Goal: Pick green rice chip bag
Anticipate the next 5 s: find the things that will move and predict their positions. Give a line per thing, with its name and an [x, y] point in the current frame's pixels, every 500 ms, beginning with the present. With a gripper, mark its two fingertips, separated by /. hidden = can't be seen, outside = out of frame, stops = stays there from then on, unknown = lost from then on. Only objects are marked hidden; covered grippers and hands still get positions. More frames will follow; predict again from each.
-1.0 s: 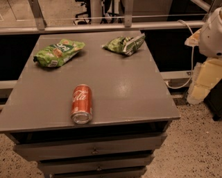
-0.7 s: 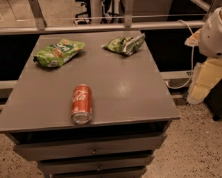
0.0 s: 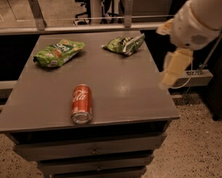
robot gripper: [163, 87]/[157, 31] [137, 77]/[129, 24] [114, 74]/[110, 23] [92, 73]/[93, 26] [65, 73]/[69, 31] [54, 70]/[61, 31] [46, 68]/[55, 31] [45, 70]/[56, 35] [42, 68]/[53, 39] [43, 61]/[49, 42] [43, 54]/[46, 44]

